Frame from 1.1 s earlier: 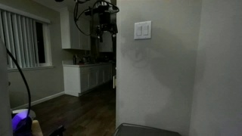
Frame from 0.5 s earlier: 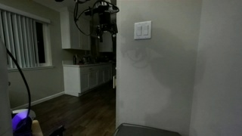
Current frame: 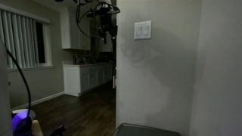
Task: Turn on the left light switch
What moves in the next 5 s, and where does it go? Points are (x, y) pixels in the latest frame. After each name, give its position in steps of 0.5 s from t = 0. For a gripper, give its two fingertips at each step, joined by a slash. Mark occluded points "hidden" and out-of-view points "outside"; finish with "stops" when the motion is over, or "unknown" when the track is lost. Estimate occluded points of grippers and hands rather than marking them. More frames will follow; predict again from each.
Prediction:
right gripper: (105, 43)/(114, 43) (116, 40)/(122, 39) (127, 36)/(130, 35) (134, 32)/(135, 31) (137, 28)/(139, 27) (138, 26)/(140, 25) (138, 27)/(140, 26) (138, 29)/(139, 27) (137, 30)/(139, 29) (136, 32)/(138, 30) (133, 35)/(135, 34)

